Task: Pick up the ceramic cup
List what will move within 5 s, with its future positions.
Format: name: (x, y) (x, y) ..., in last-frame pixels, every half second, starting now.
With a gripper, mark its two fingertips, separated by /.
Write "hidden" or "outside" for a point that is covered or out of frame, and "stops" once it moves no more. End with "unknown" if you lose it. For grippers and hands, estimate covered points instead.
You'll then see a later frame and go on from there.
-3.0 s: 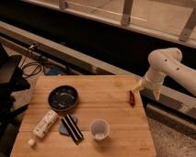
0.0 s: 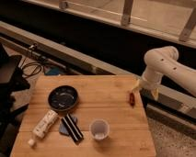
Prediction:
robot's right gripper: (133, 93)/(156, 99) (132, 93)/(155, 99) (132, 93)/(155, 99) (130, 94)/(153, 99) (115, 100)/(138, 103) (113, 104)/(136, 106) (110, 105)/(133, 106) (108, 109)/(131, 110) (106, 114)/(130, 114) (104, 116)/(128, 116) (103, 120)/(127, 119)

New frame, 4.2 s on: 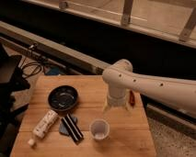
translucent white cup: (100, 130) (100, 130) (100, 130) (100, 130) (100, 130) (100, 130) (100, 130) (100, 129) (99, 127) (100, 126) (101, 120)
robot's right gripper: (105, 114)/(129, 113) (103, 118)/(127, 117) (102, 121)/(126, 120) (100, 124)/(124, 122) (99, 126)/(123, 124) (98, 128)/(122, 125) (98, 129)/(121, 126) (101, 129)/(118, 127) (103, 128)/(116, 127) (105, 124)/(112, 123) (106, 115)/(113, 114)

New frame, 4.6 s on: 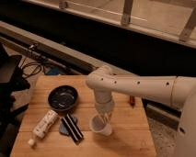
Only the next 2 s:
translucent white cup: (101, 125) (101, 119) (100, 114) stops
robot's right gripper: (105, 122)/(112, 121) (106, 114)/(113, 113) (105, 112)/(113, 111) stops

